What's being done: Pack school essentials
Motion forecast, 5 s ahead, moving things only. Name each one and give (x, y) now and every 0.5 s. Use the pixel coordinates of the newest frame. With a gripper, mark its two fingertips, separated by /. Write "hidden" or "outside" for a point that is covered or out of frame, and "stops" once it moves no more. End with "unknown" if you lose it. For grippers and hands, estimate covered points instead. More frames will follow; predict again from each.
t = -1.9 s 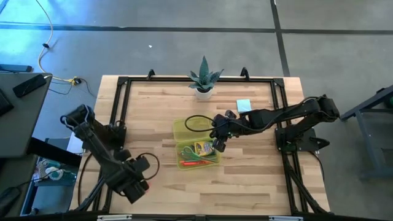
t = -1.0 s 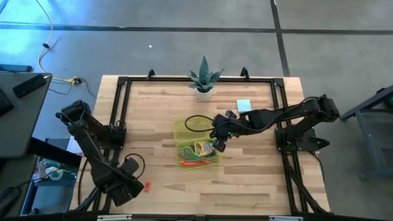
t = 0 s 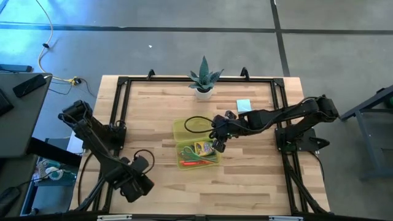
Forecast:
robot's left gripper: (140, 174)/(145, 179) (143, 179)/(149, 183) (146, 178)/(152, 181) (148, 178)/(154, 180) (146, 184)/(152, 186) (144, 184)/(149, 186) (146, 183)/(149, 184) (149, 182)/(152, 184) (163, 174)/(165, 175) (188, 158)/(190, 161) (190, 161)/(191, 163)
robot's right gripper: (212, 134)/(213, 132) (215, 134)/(217, 131) (219, 134)/(220, 131) (220, 133)/(222, 130) (220, 133)/(222, 130) (221, 133)/(222, 130) (222, 133)/(224, 131) (226, 132)/(227, 129) (229, 128)/(231, 125) (231, 126)/(232, 124) (236, 126)/(237, 123)

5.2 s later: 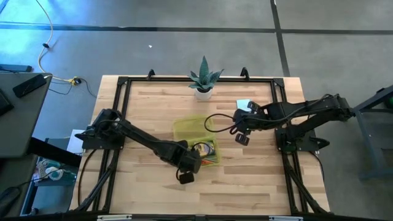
robot's left gripper: (190, 162)/(190, 165) (191, 157)/(191, 165) (193, 153)/(193, 161) (194, 153)/(194, 159) (189, 147)/(189, 152) (174, 137)/(174, 141) (164, 132)/(164, 136) (160, 129)/(160, 134) (157, 126)/(157, 131) stops
robot's right gripper: (236, 126)/(238, 123) (238, 126)/(239, 123) (238, 126)/(239, 123) (238, 126)/(239, 123) (239, 126)/(240, 123) (239, 126)/(240, 123) (239, 126)/(240, 123) (239, 126)/(240, 123) (239, 123)/(240, 120) (240, 115)/(241, 112) (244, 101)/(246, 99)

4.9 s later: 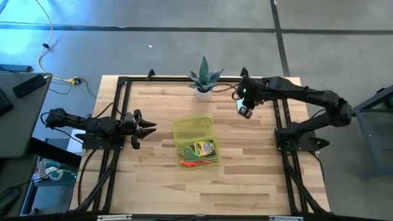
blue sticky note pad: (244, 106) (244, 106) (244, 106) (244, 106) (244, 106) (244, 106) (244, 106) (244, 106) (244, 106) (244, 106) (239, 112)
robot's right gripper: (244, 104)/(245, 101) (247, 92)/(249, 90) (245, 93)/(248, 91) (243, 98)/(246, 97) (241, 102)/(250, 101) (238, 103)/(251, 102) (236, 105)/(250, 103) (237, 106)/(250, 104) (236, 108)/(250, 106) (239, 108)/(251, 107) (236, 113)/(247, 111)

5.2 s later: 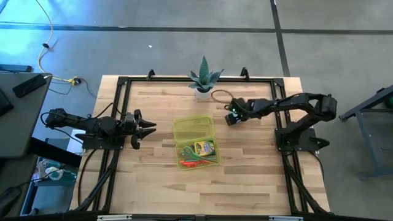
blue sticky note pad: (236, 114) (221, 127) (208, 140) (205, 148) (206, 150) stops
robot's left gripper: (156, 125)/(156, 129) (156, 125)/(156, 129) (156, 125)/(156, 129) (156, 125)/(156, 129) (156, 125)/(156, 129) (156, 125)/(156, 129) (156, 125)/(156, 129) (156, 125)/(156, 129) (156, 123)/(156, 127) (155, 122)/(155, 126) (165, 131)/(164, 136)
robot's right gripper: (231, 119)/(241, 115) (217, 130)/(225, 122) (207, 145)/(209, 132) (206, 156)/(205, 143) (207, 159)/(206, 143) (201, 140)/(206, 125) (203, 119)/(212, 106) (210, 108)/(218, 99) (215, 114)/(221, 109) (209, 117)/(215, 113) (208, 114)/(214, 110)

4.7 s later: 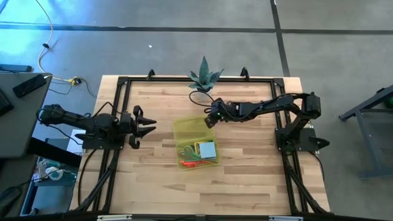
robot's left gripper: (157, 123)/(156, 127) (167, 138)/(167, 143) (170, 149)/(170, 153) (174, 154)/(174, 158) (177, 153)/(178, 157) (178, 151)/(179, 156) (177, 148)/(178, 152) (176, 139)/(177, 143) (175, 135)/(176, 139) (175, 133)/(176, 137) (174, 131)/(176, 135)
robot's right gripper: (208, 116)/(214, 112) (209, 112)/(214, 109) (208, 116)/(214, 113) (207, 119)/(213, 115) (207, 120)/(212, 117) (206, 122)/(211, 118) (205, 122)/(210, 118) (205, 122)/(210, 117) (205, 120)/(210, 115) (206, 124)/(211, 118) (205, 128)/(210, 121)

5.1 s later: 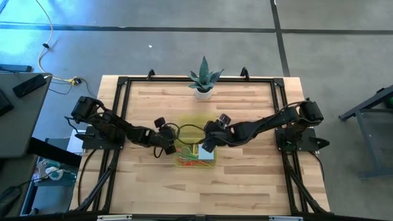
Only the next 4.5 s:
yellow crayon box: (203, 149) (203, 149) (203, 149) (203, 149) (202, 148) (201, 148) (200, 147) (198, 147) stops
green-handled scissors: (193, 157) (193, 157) (193, 157) (193, 157) (192, 156) (191, 155) (189, 155) (187, 153) stops
robot's left gripper: (174, 130)/(176, 134) (173, 128)/(174, 132) (167, 124)/(168, 128) (165, 116)/(166, 120) (164, 114)/(166, 118) (165, 114)/(167, 117) (166, 115)/(168, 119) (167, 117)/(168, 121) (169, 113)/(170, 116) (171, 113)/(173, 116)
robot's right gripper: (205, 131)/(209, 124) (207, 129)/(211, 123) (205, 120)/(207, 112) (198, 114)/(199, 107) (198, 115)/(199, 111) (197, 117)/(198, 113) (198, 115)/(198, 114) (197, 112)/(197, 111) (195, 110)/(195, 110) (193, 110)/(193, 110)

